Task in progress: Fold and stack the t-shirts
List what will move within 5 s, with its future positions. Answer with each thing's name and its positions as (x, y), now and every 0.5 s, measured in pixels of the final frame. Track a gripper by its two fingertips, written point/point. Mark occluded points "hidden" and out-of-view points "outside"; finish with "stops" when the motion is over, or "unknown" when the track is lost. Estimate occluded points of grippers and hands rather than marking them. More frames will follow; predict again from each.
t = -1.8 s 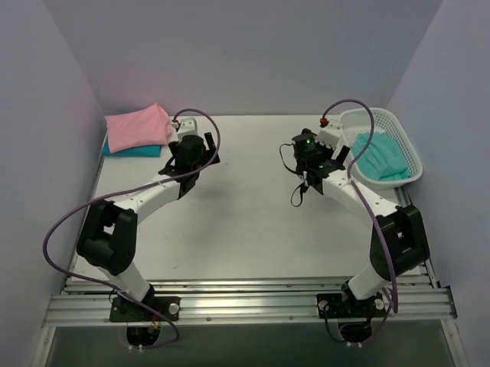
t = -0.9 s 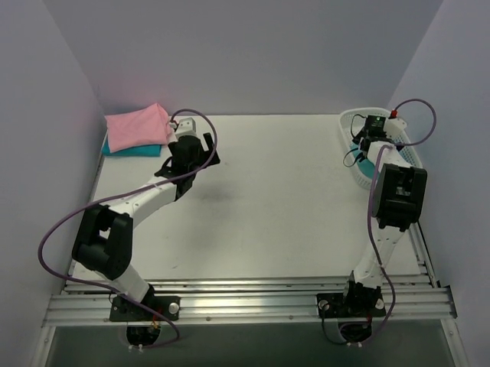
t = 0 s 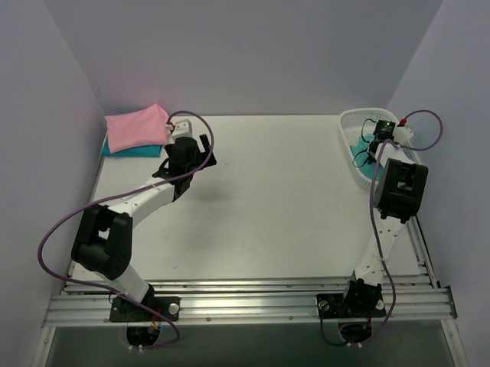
turquoise t-shirt: (378, 158) (372, 151) (324, 136) (291, 142) (289, 167) stops
robot's left gripper: (189, 158)/(211, 153) (189, 159)/(211, 153) (188, 159)/(211, 154) (175, 158)/(198, 150) (188, 159)/(210, 153) (208, 156)/(228, 150) (221, 165)/(240, 159) (223, 166)/(241, 160) (226, 168)/(243, 162) (237, 156)/(261, 152) (238, 197)/(260, 192)
robot's right gripper: (375, 155)/(376, 157) (364, 145)/(365, 146) (311, 88)/(313, 89) (245, 132)/(273, 137) (236, 168)/(264, 168) (263, 163)/(292, 167) (275, 163)/(304, 168) (277, 164)/(306, 169) stops

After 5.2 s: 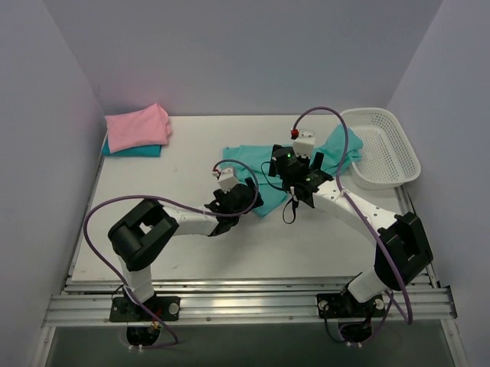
turquoise t-shirt: (289, 167) (289, 167) (289, 167) (284, 164) (262, 173) (254, 179) stops
robot's left gripper: (238, 201)/(259, 194) (254, 211)/(272, 202) (265, 211)/(275, 205) (262, 207)/(262, 207) (211, 186)/(211, 186) (206, 190)/(206, 190) stops
robot's right gripper: (279, 165)/(308, 171) (279, 166)/(308, 171) (279, 166)/(308, 171) (285, 168)/(313, 175) (287, 170)/(314, 178) (294, 186)/(321, 197) (326, 194)/(346, 213) (316, 192)/(331, 209) (325, 199)/(331, 206) (326, 196)/(331, 203) (329, 197)/(333, 202)

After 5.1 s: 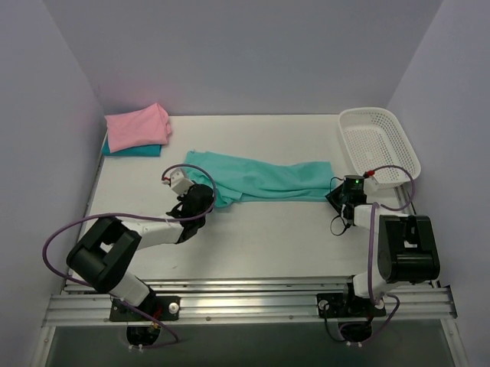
turquoise t-shirt: (254, 180) (254, 180) (254, 180) (266, 179) (264, 185) (262, 217) (249, 229) (243, 223) (237, 204) (235, 197) (236, 196)
robot's left gripper: (206, 191)/(206, 191) (206, 186)/(206, 186) (205, 186)/(205, 186) (199, 159)/(199, 159) (137, 145)/(137, 145) (113, 159)/(113, 159) (185, 134)/(185, 134) (193, 158)/(193, 158) (197, 122)/(197, 122) (198, 131)/(198, 131) (187, 133)/(196, 129)
robot's right gripper: (329, 196)/(333, 201) (330, 199)/(332, 201) (329, 201)/(331, 202) (339, 156)/(341, 158) (405, 154)/(406, 155) (426, 162)/(427, 163) (347, 165)/(348, 167) (309, 163)/(311, 164) (305, 145)/(306, 146) (309, 144)/(310, 145) (306, 130)/(319, 144)

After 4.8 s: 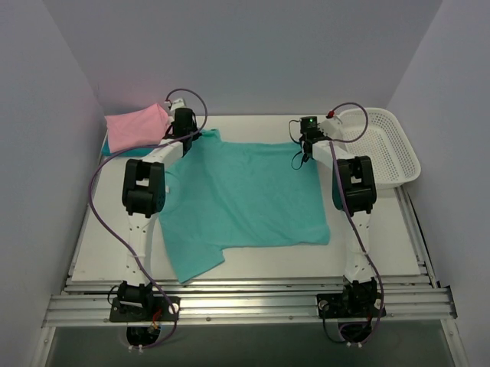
robot's left gripper: (193, 132)/(193, 132) (178, 129)/(197, 121) (164, 120)/(186, 107) (182, 179)/(203, 168) (178, 202)/(198, 189) (178, 233)/(198, 220) (157, 260)/(173, 243) (159, 259)/(176, 243) (166, 265)/(182, 251) (174, 267)/(189, 254) (168, 272)/(183, 257)
robot's right gripper: (310, 141)/(311, 142) (308, 124)/(323, 141) (310, 113)/(327, 131) (306, 167)/(324, 184) (304, 181)/(323, 197) (302, 198)/(323, 213) (307, 204)/(329, 219) (301, 204)/(322, 219) (301, 204)/(321, 218) (307, 200)/(326, 216) (305, 194)/(323, 210)

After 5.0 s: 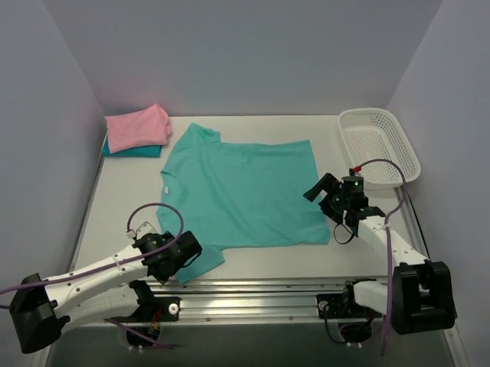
robot's left gripper: (166, 272)/(182, 257) (159, 277)/(172, 263) (168, 271)/(181, 258) (175, 265)/(184, 257) (184, 266)/(194, 259) (204, 255)/(204, 255) (198, 250)/(198, 250) (204, 238)/(204, 238) stops
robot's right gripper: (304, 195)/(323, 210) (301, 197)/(319, 212) (295, 197)/(313, 213) (293, 198)/(310, 213) (292, 194)/(309, 210) (295, 195)/(311, 211) (308, 196)/(327, 212) (308, 219)/(326, 237) (309, 228)/(328, 247) (311, 224)/(324, 238) (321, 232)/(322, 233)

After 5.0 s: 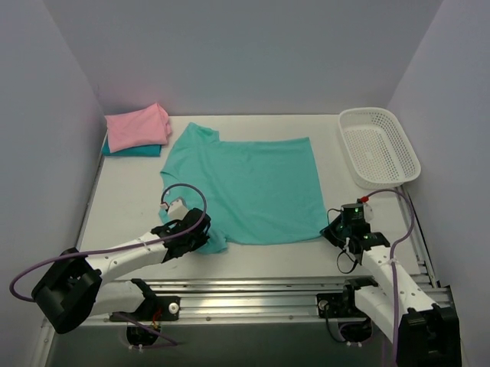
turquoise t-shirt: (237, 191) (240, 189) (243, 184) (243, 179) (242, 174) stops
robot's left gripper: (203, 238)/(203, 238) (199, 232)/(199, 232) (196, 211)/(196, 211) (194, 196)/(194, 196) (194, 175)/(194, 175) (191, 183)/(191, 183) (192, 180)/(193, 180) (182, 175)/(199, 162) (158, 157)/(176, 142) (157, 167)/(175, 152) (157, 168)/(176, 153)
robot's right gripper: (321, 232)/(322, 233) (324, 225)/(326, 226) (323, 209)/(324, 210) (318, 191)/(319, 192) (314, 179)/(315, 180) (313, 187)/(314, 188) (311, 180)/(319, 188) (310, 165)/(328, 183) (222, 151)/(245, 161) (204, 177)/(227, 183) (192, 180)/(215, 185)

